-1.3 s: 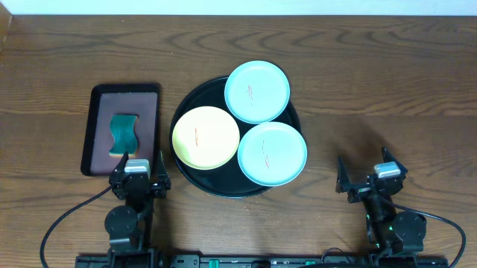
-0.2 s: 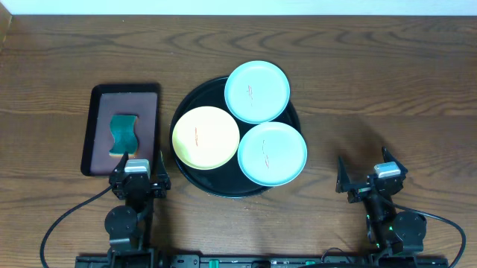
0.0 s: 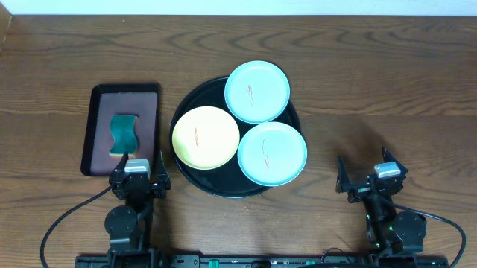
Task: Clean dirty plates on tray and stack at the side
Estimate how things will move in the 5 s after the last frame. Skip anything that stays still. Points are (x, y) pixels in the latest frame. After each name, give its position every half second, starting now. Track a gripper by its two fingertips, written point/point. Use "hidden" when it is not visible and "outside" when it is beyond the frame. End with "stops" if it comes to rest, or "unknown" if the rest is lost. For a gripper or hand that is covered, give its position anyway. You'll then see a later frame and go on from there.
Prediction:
robot's left gripper: (129, 153)/(160, 152) (129, 153)/(160, 152) (129, 153)/(160, 152) (115, 145)/(149, 144) (106, 124)/(142, 123) (98, 101)/(135, 102) (109, 98)/(142, 99) (105, 90)/(138, 89) (72, 109)/(106, 99) (76, 115)/(108, 106) (88, 122)/(115, 117)
robot's right gripper: (339, 156)/(380, 148) (339, 156)/(380, 148) (343, 152)/(385, 144) (356, 145)/(402, 141) (364, 121)/(416, 115) (348, 93)/(392, 84) (328, 85)/(362, 81) (263, 97)/(283, 96) (233, 122)/(245, 120) (232, 133)/(238, 132) (236, 129)/(236, 129)

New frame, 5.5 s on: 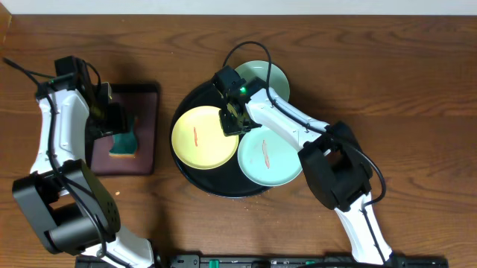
green and yellow sponge: (124, 136) (124, 136) (124, 136) (125, 135) (127, 133) (129, 130) (148, 131) (178, 134) (198, 134) (201, 134) (195, 135)
robot's left gripper: (104, 133)/(127, 128) (114, 138)/(132, 134) (124, 139)/(129, 138) (123, 139)/(125, 138) (122, 125)/(124, 125) (127, 126)/(129, 126) (135, 129)/(137, 128) (183, 128)/(185, 128) (196, 137)/(197, 136) (199, 134)/(201, 134) (191, 138)/(193, 138)

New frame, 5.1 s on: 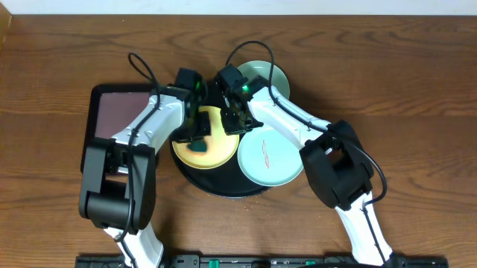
green and yellow sponge: (198, 135) (195, 131) (202, 139) (171, 133) (140, 126) (113, 121) (103, 121) stops
yellow plate: (206, 138) (206, 138) (206, 139) (205, 141) (203, 142) (205, 139) (222, 123) hidden (213, 92) (213, 101) (213, 111)
robot's left gripper: (201, 137)/(203, 136) (188, 133)/(190, 132) (206, 142)/(208, 142) (187, 129)/(189, 129) (159, 111)/(161, 110) (106, 121)/(108, 120) (98, 120)/(100, 119) stops
robot's right gripper: (237, 129)/(238, 129) (237, 129)/(238, 129) (237, 129)/(238, 129) (237, 129)/(237, 129) (236, 130)/(236, 130) (235, 126)/(235, 126) (249, 110)/(249, 110) (239, 103)/(239, 103) (235, 89)/(235, 89) (227, 96)/(227, 96) (243, 93)/(243, 93)

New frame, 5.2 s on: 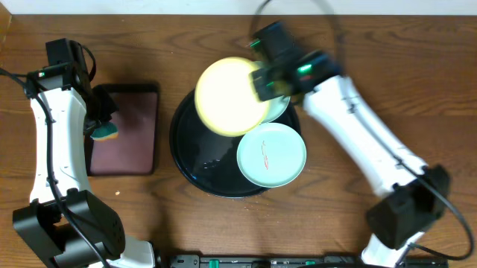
green and yellow sponge: (103, 121) (103, 122) (103, 121) (103, 121) (103, 121) (103, 121) (105, 119) (124, 115) (173, 119) (211, 141) (217, 154)
yellow plate: (233, 97) (338, 76) (347, 107) (344, 114) stops
light blue plate: (271, 155) (271, 155) (271, 155) (271, 155) (271, 155) (271, 155) (258, 152) (231, 149) (226, 154) stops
robot's left gripper: (98, 120)/(100, 119) (99, 121)/(101, 120) (98, 119)/(100, 118) (98, 119)/(100, 118) (98, 119)/(100, 118) (98, 119)/(100, 118) (98, 119)/(100, 118) (121, 112)/(123, 111) (173, 116)/(175, 115) (211, 142)/(213, 142) (214, 155)/(216, 155)
robot's right gripper: (270, 81)/(270, 81) (388, 81)/(388, 81) (379, 114)/(379, 114) (369, 126)/(378, 130) (333, 110)/(347, 113) (297, 145)/(308, 145) (298, 154)/(298, 154) (259, 142)/(259, 142) (257, 151)/(257, 151) stops

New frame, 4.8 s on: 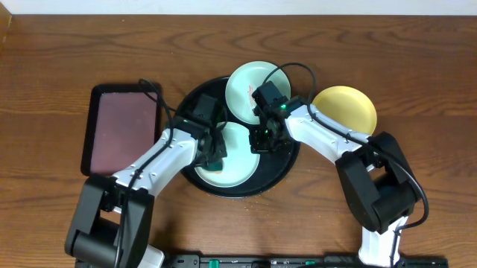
green and yellow sponge: (215, 155) (221, 153) (221, 143) (220, 147) (226, 145) (221, 141) (217, 147) (214, 156) (216, 161) (232, 161) (216, 148)
robot's left gripper: (212, 155)/(214, 155) (219, 152)/(221, 152) (213, 131)/(215, 131) (214, 144)/(216, 144) (230, 144)/(231, 145) (216, 136)/(218, 136) (218, 159)/(220, 160) (223, 161)/(225, 161) (215, 161)/(217, 161) (236, 163)/(237, 164) (204, 143)/(206, 143)

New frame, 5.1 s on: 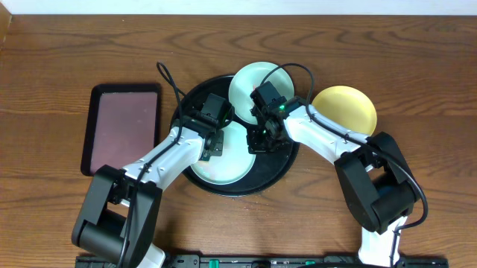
green and yellow sponge: (212, 145) (203, 121) (146, 125) (130, 129) stops
light blue plate: (222, 152) (222, 152) (224, 150) (222, 135) (221, 113) (222, 107) (224, 120) (270, 118) (327, 113) (343, 115) (343, 115)
robot's left gripper: (201, 143)/(203, 143) (188, 113)/(190, 113) (137, 124)/(140, 124) (121, 127)/(123, 126) stops
robot's right gripper: (254, 151)/(254, 151) (252, 151)/(259, 151) (255, 145)/(255, 145) (249, 123)/(249, 123) (239, 111)/(239, 111) (240, 104)/(240, 104) (249, 111)/(249, 111) (329, 87)/(329, 87) (382, 110)/(382, 110) (364, 108)/(376, 112) (300, 71)/(317, 72)

